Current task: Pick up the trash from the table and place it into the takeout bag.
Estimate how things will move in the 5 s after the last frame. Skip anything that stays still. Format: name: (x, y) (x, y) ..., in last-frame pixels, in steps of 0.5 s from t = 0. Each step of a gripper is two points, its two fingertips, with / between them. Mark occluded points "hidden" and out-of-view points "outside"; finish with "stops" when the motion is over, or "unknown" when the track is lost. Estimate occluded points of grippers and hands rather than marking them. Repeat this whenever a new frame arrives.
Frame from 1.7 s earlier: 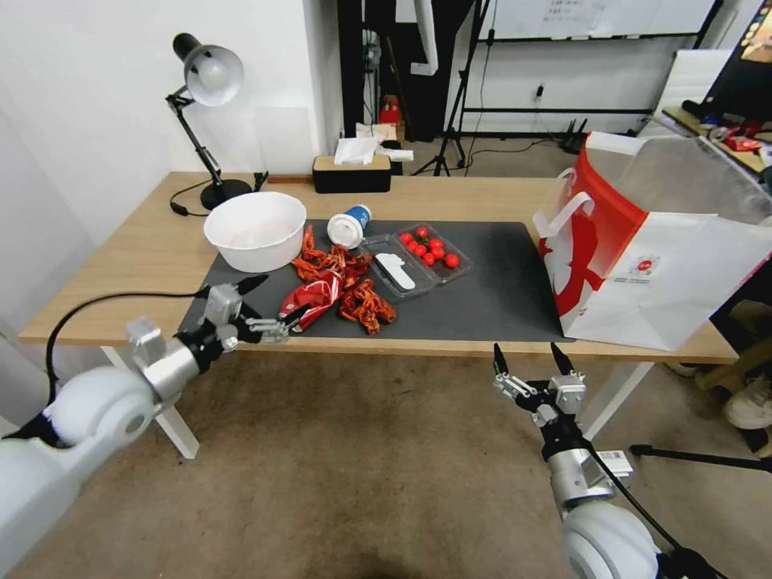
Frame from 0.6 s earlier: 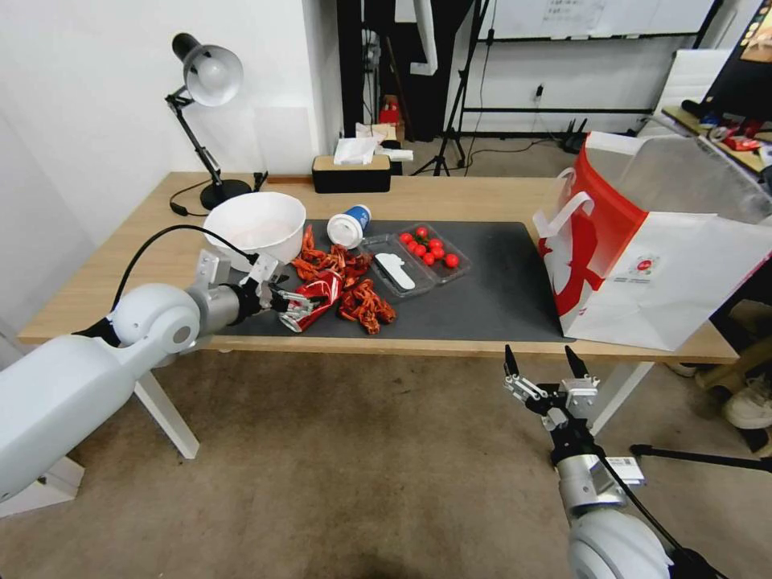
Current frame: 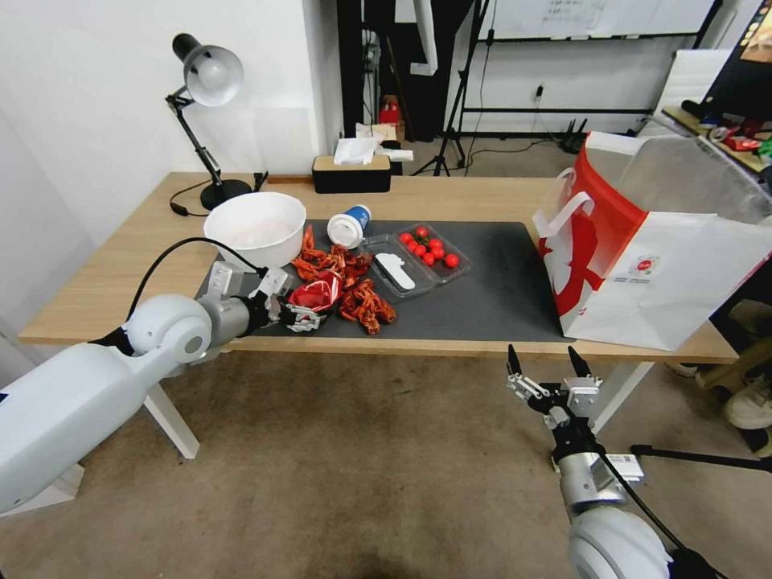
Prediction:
crushed red soda can: (314, 298) (313, 296) (309, 292) (310, 246) (388, 146) (568, 97) (682, 141) hidden hidden hidden hidden
robot's left gripper: (296, 293)/(332, 312) (293, 292)/(328, 309) (308, 301)/(322, 308) (314, 274)/(324, 278) (378, 154)/(389, 160) (580, 112)/(593, 121) (694, 137)/(707, 149) (674, 170)/(695, 200) (592, 86)/(642, 126) (449, 136)/(499, 164) (317, 235)/(367, 258)
robot's right gripper: (570, 347)/(512, 345) (572, 347)/(514, 345) (572, 349)/(514, 346) (573, 348)/(515, 346) (577, 346)/(519, 343) (582, 355)/(523, 350) (587, 360)/(528, 354) (588, 366)/(529, 360) (586, 366)/(527, 360) (582, 364)/(523, 359) (576, 360)/(517, 355)

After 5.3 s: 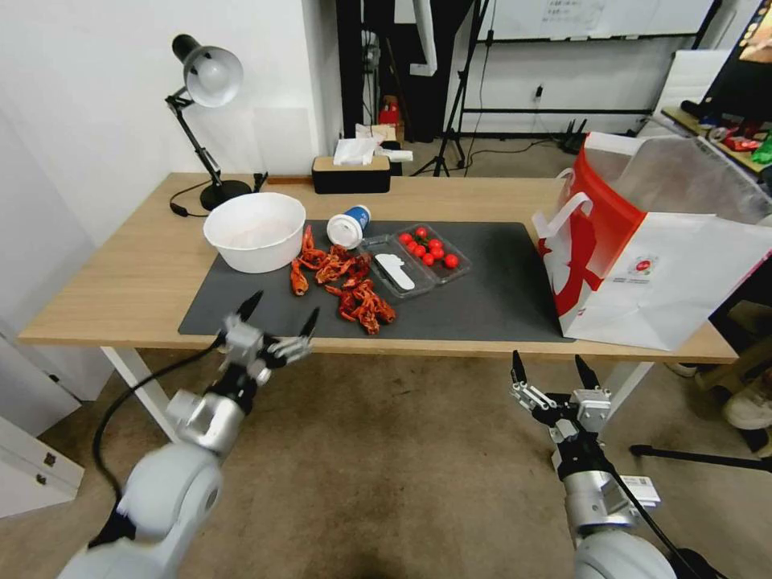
blue paper cup with white lid: (349, 226) (349, 226) (349, 226) (349, 226) (349, 226) (349, 226) (349, 226) (349, 226) (349, 226) (349, 225) (361, 202)
robot's left gripper: (279, 278)/(331, 298) (222, 336)/(280, 346) (225, 345)/(282, 354) (244, 273)/(297, 285) (284, 197)/(328, 210) (329, 174)/(367, 188) (333, 202)/(369, 214) (330, 217)/(368, 224) (328, 223)/(365, 227) (330, 225)/(361, 228) (340, 211)/(366, 213)

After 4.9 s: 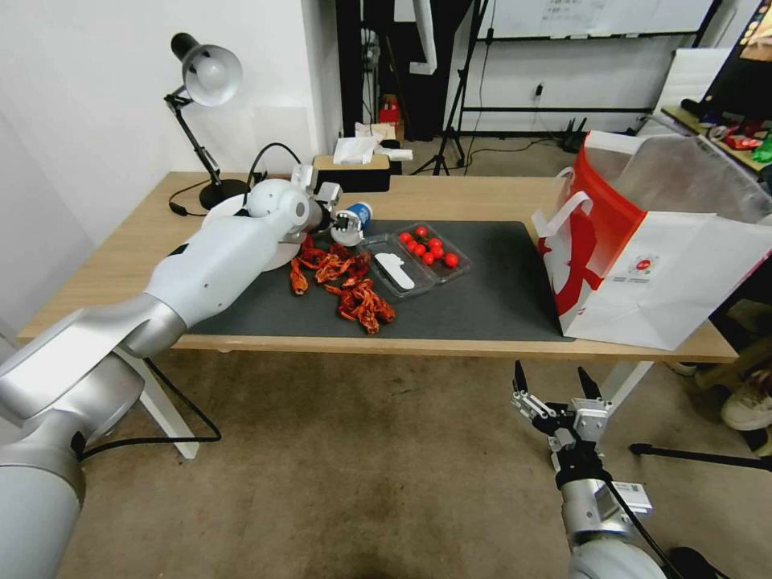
blue paper cup with white lid: (351, 223) (402, 119) (556, 92) (648, 116) (679, 141) (671, 154) hidden hidden hidden hidden hidden
robot's left gripper: (337, 221)/(362, 223) (390, 119)/(416, 126) (517, 100)/(545, 116) (611, 115)/(641, 138) (644, 146)/(671, 174) (626, 135)/(670, 178) (593, 116)/(641, 152) (481, 120)/(527, 150) (381, 147)/(430, 177) (285, 220)/(339, 240) (210, 310)/(272, 319)

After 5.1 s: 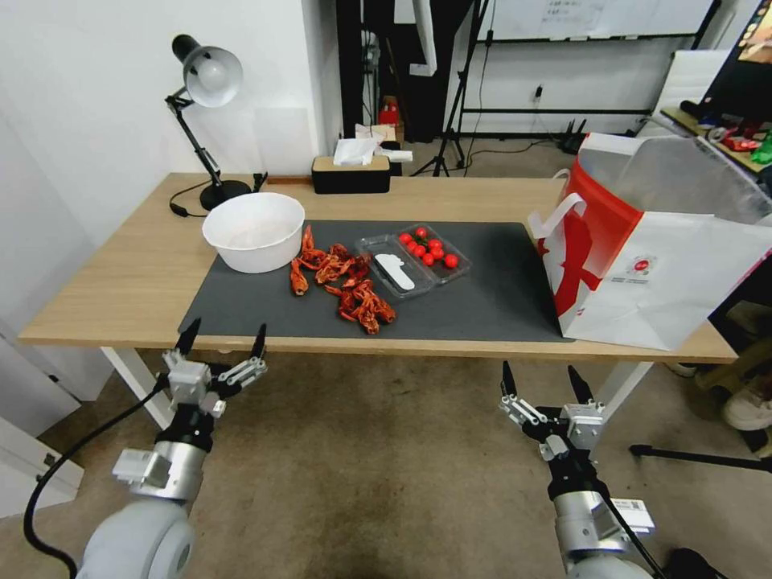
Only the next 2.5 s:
robot's left gripper: (201, 320)/(264, 326) (184, 371)/(248, 368) (196, 383)/(257, 379) stops

